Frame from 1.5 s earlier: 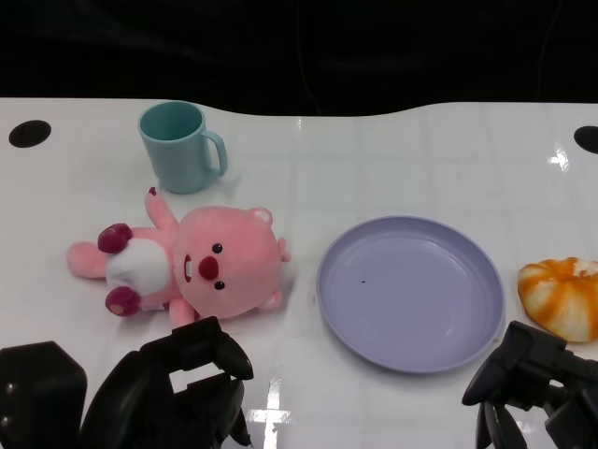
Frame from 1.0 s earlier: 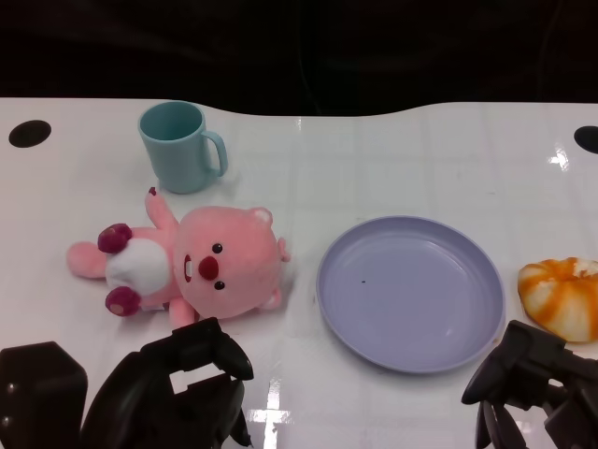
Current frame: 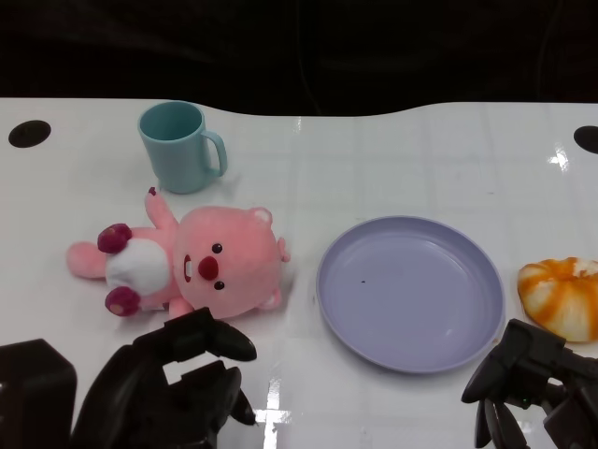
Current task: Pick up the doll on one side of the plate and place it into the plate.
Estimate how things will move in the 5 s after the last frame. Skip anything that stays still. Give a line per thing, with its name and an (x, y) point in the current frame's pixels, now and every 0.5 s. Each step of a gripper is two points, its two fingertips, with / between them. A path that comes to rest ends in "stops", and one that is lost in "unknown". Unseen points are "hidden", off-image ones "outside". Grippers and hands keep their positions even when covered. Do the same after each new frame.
left gripper: (253, 423)/(254, 356) (235, 371)/(242, 293) (218, 320)/(230, 230) (187, 311)/(202, 201) (162, 304)/(179, 188) (153, 300)/(174, 194) (151, 297)/(175, 208) (148, 290)/(171, 221) (148, 288)/(170, 230) (149, 294)/(171, 235) (150, 305)/(170, 239)

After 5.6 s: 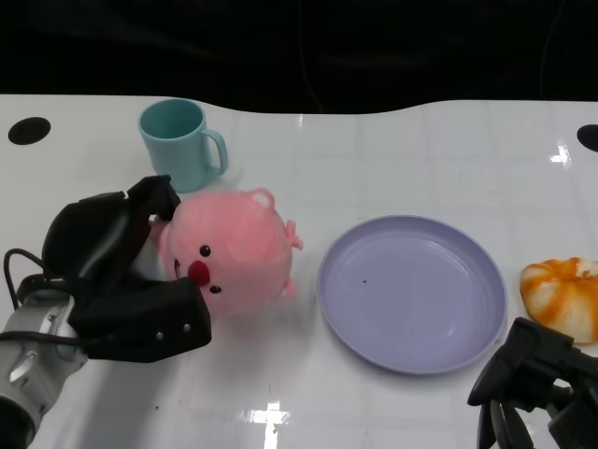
pink plush doll: (193, 254) (258, 245) (324, 235) (379, 231) (395, 252) (412, 272) (415, 275) (418, 278) stops
left gripper: (148, 291)/(175, 214) (212, 281)/(238, 204) (276, 270)/(301, 194) (332, 264)/(356, 189) (350, 275)/(378, 207) (368, 286)/(400, 224) (360, 277)/(401, 194) (351, 268)/(402, 164) (330, 267)/(384, 150) (311, 291)/(352, 175) (295, 306)/(322, 218)
right gripper: (480, 447)/(469, 402) (476, 447)/(464, 404) (472, 447)/(460, 406) (469, 447)/(456, 407) (468, 447)/(454, 409) (466, 447)/(453, 411) (468, 447)/(456, 409) (470, 447)/(458, 408) (471, 447)/(459, 406) stops

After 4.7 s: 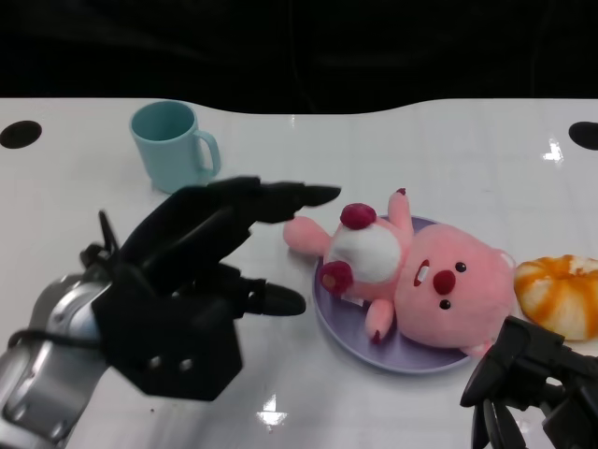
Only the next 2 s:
left gripper: (304, 305)/(339, 192) (290, 307)/(311, 235) (278, 372)/(274, 312) (263, 408)/(249, 344) (251, 437)/(230, 369)

